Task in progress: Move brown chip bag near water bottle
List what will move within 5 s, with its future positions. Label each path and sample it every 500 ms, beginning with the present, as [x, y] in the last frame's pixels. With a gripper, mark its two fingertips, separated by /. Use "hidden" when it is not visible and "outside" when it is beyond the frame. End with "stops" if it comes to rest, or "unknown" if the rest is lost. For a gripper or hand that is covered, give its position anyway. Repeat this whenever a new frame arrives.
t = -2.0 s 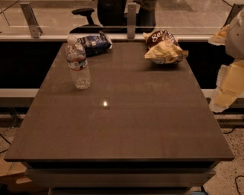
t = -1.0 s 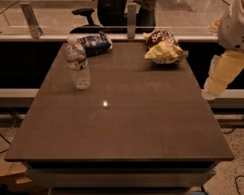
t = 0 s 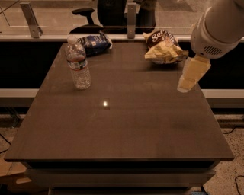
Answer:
robot gripper with yellow fingers: [182, 90]/[192, 29] [180, 82]/[189, 27] [178, 76]/[187, 27] [176, 74]/[184, 28] [175, 73]/[181, 30] [173, 72]/[177, 32] [167, 70]/[170, 33] [164, 69]/[167, 36] [162, 63]/[164, 43] [162, 59]/[162, 48] [163, 55]/[163, 46]

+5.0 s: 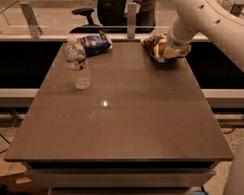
brown chip bag: [166, 47] [166, 44] [167, 39] [169, 34] [170, 34] [170, 38] [167, 44] [159, 52] [147, 61] [137, 69] [131, 77]
robot gripper with yellow fingers: [163, 55]/[163, 46] [165, 51]/[165, 42] [167, 45]/[167, 36] [170, 41]/[170, 31] [173, 42]/[173, 32] [177, 46]/[176, 35] [182, 53]/[179, 41] [183, 61]/[179, 47] [177, 69]/[171, 54] [168, 77]/[161, 62] [163, 85]/[156, 70]

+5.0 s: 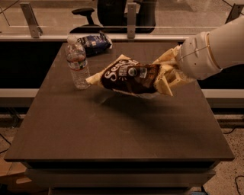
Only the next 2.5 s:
brown chip bag: [131, 77] [125, 84] [120, 90] [117, 93] [115, 94] [113, 95]
robot gripper with yellow fingers: [163, 85]/[156, 70] [158, 90]/[150, 75] [153, 96]/[145, 80] [150, 98]/[142, 82] [149, 99]/[140, 82] [145, 100]/[133, 78]

